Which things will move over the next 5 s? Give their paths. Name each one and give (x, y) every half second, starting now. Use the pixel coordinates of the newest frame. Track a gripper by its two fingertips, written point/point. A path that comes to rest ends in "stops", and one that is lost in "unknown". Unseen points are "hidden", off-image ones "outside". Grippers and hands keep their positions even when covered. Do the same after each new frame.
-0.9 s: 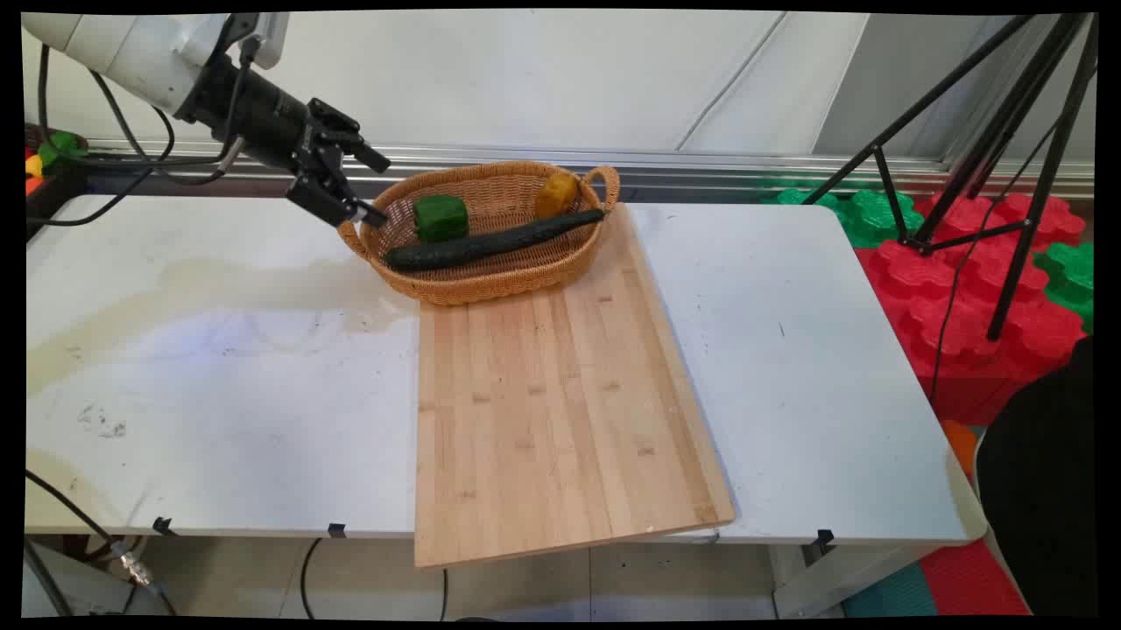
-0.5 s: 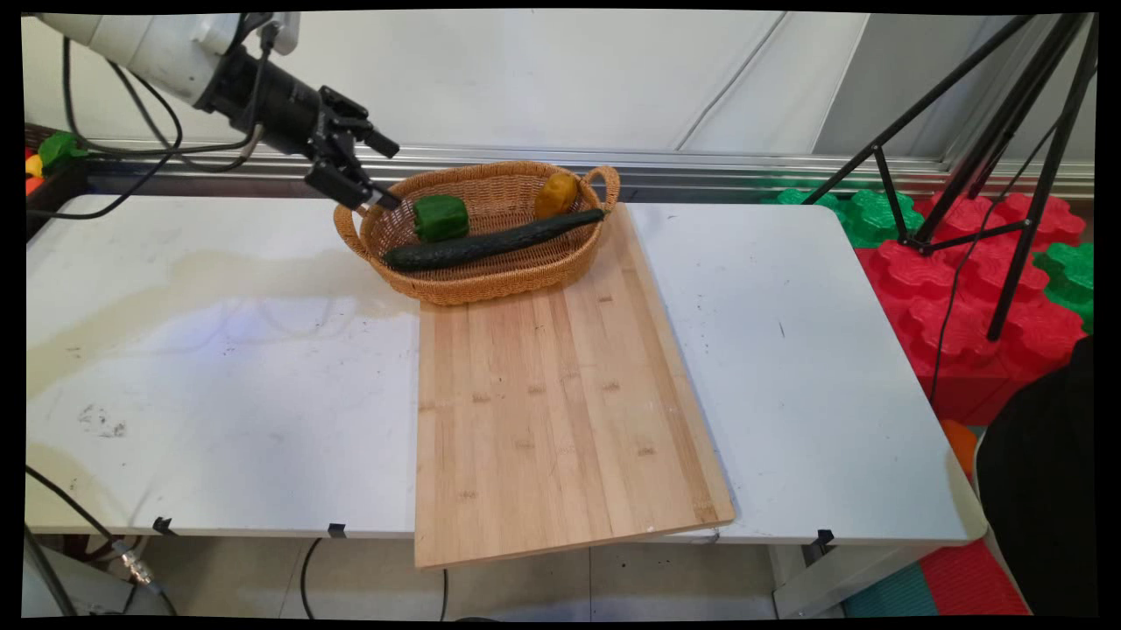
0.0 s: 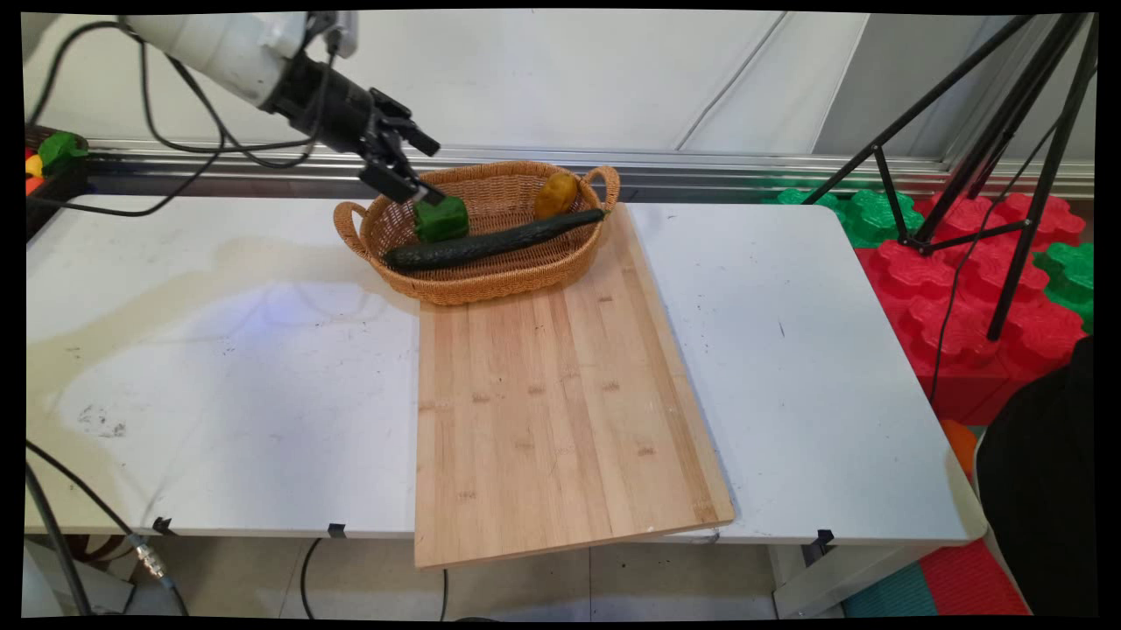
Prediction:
long dark green cucumber: (489, 243) (489, 243) (489, 243) (489, 243) (489, 243) (489, 242) (489, 236) (485, 219) (480, 198) (474, 180) (467, 196)
black two-finger gripper: (441, 200)/(436, 149) (480, 218)/(475, 171) (504, 236)/(503, 193) (514, 248)/(512, 206) (522, 255)/(521, 223) (525, 251)/(524, 231) (526, 244)/(525, 226) (522, 226)/(523, 209) (516, 204)/(520, 189) (511, 185)/(516, 171) (504, 204)/(509, 189)

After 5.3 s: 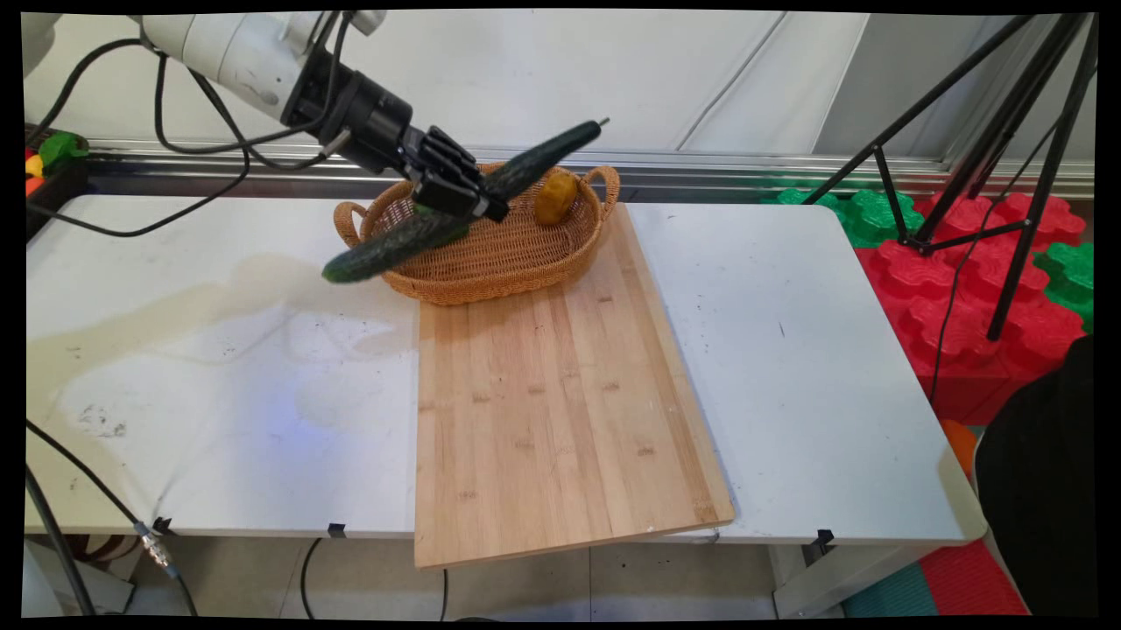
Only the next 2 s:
long dark green cucumber: (462, 207) (484, 254) (508, 299) (523, 331) (529, 348)
black two-finger gripper: (499, 217)/(504, 201) (527, 266)/(531, 251) (551, 308)/(554, 294) (565, 341)/(568, 327) (569, 357)/(571, 343)

